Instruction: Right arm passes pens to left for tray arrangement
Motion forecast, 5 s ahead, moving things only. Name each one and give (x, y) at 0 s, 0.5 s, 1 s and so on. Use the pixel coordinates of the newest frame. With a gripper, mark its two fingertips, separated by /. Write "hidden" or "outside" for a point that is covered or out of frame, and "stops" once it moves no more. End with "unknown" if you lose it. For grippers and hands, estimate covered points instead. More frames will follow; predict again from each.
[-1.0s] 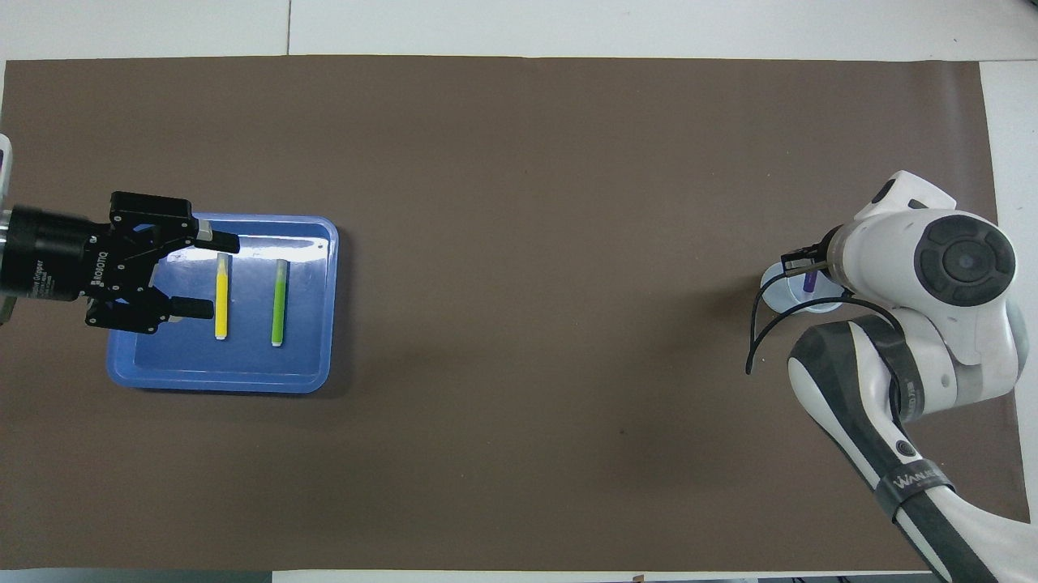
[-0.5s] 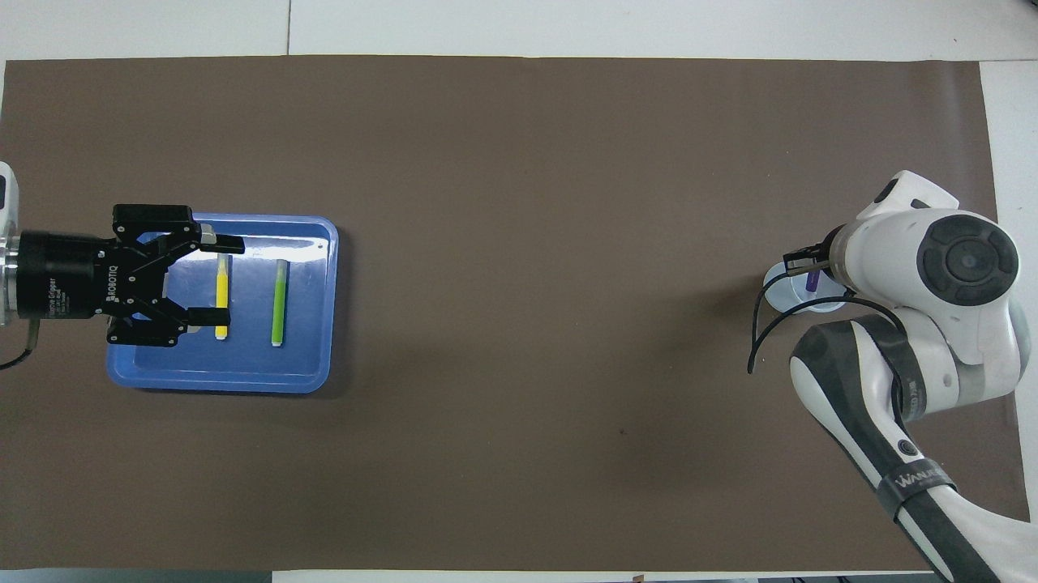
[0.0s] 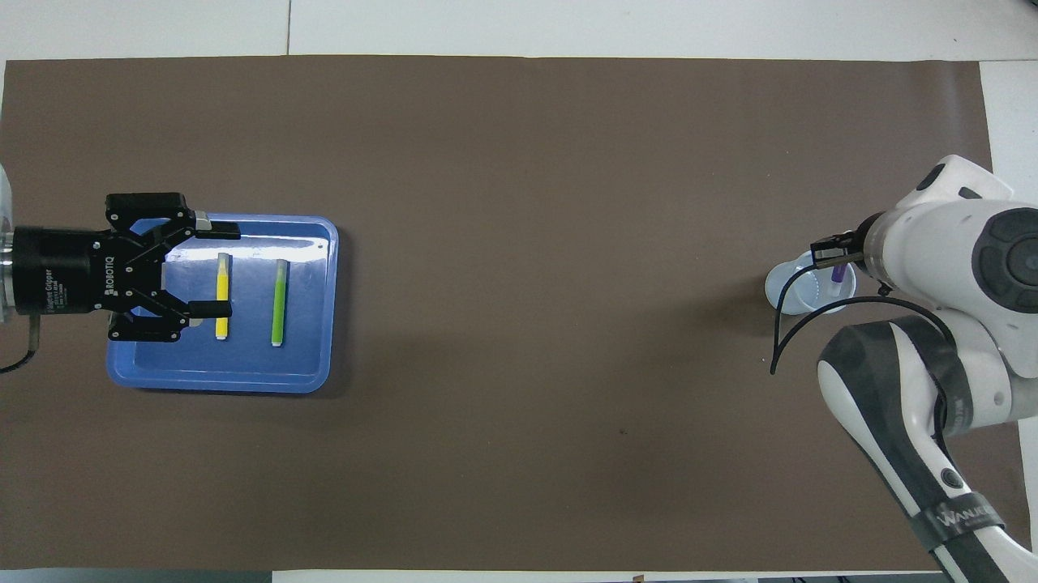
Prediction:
purple pen: (838, 270) (785, 280) (676, 266) (530, 240) (427, 235) (374, 236) (365, 236) (361, 243) (359, 246) (354, 244) (307, 243)
robot's left gripper: (235, 230)/(228, 303) (233, 216)/(232, 296) (240, 206)/(244, 291) (311, 200)/(313, 289) (349, 193)/(356, 282) (361, 206)/(376, 290) (355, 205)/(370, 282) (364, 221)/(373, 268) (364, 232)/(368, 247) (358, 230)/(362, 246) (306, 221)/(309, 236)
robot's right gripper: (865, 235)/(851, 238) (864, 244)/(849, 243) (721, 244)/(712, 235) (571, 228)/(565, 214) (469, 229)/(465, 213) (417, 240)/(414, 224) (416, 236)/(413, 220) (415, 238)/(411, 222) (413, 244)/(410, 228) (436, 251)/(421, 204) (585, 226)/(537, 160)

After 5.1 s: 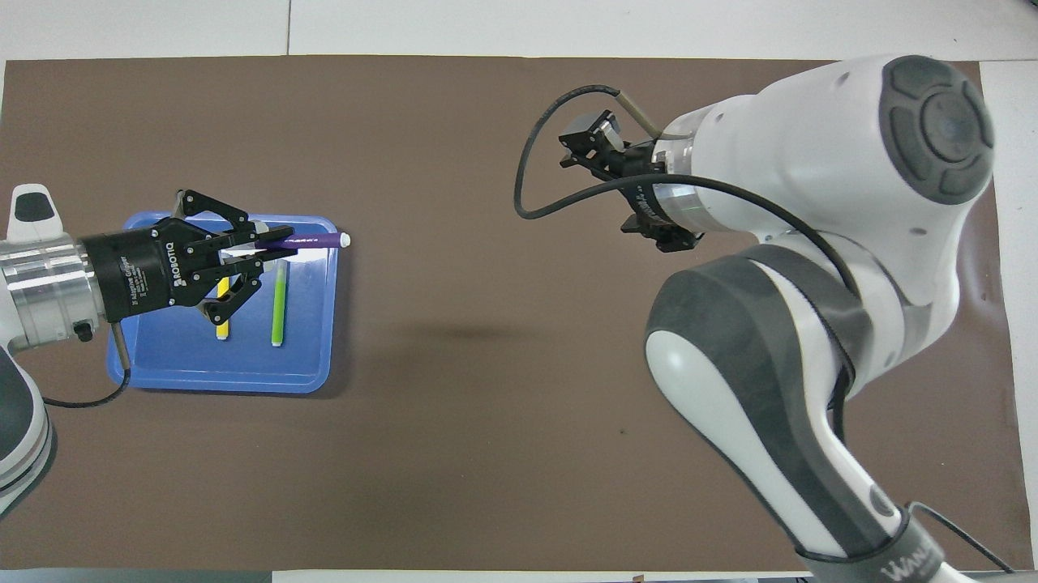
purple pen: (292, 243) (248, 280) (157, 297) (159, 300) (172, 302) stops
robot's left gripper: (287, 230)/(289, 245) (232, 268)/(226, 278) (152, 278)/(140, 280) (168, 288)/(157, 289) (175, 296)/(163, 296) (178, 300)/(157, 302) (185, 285)/(123, 292) (133, 245)/(59, 258) (82, 280)/outside (100, 289)/(11, 305) (111, 295)/(20, 308)
robot's right gripper: (632, 217)/(577, 159) (791, 194)/(724, 167) (880, 193)/(802, 179) (985, 214)/(891, 203) (1005, 252)/(909, 241) (1007, 255)/(911, 246) (997, 256)/(901, 247) (999, 254)/(903, 249) (1006, 255)/(910, 249) stops

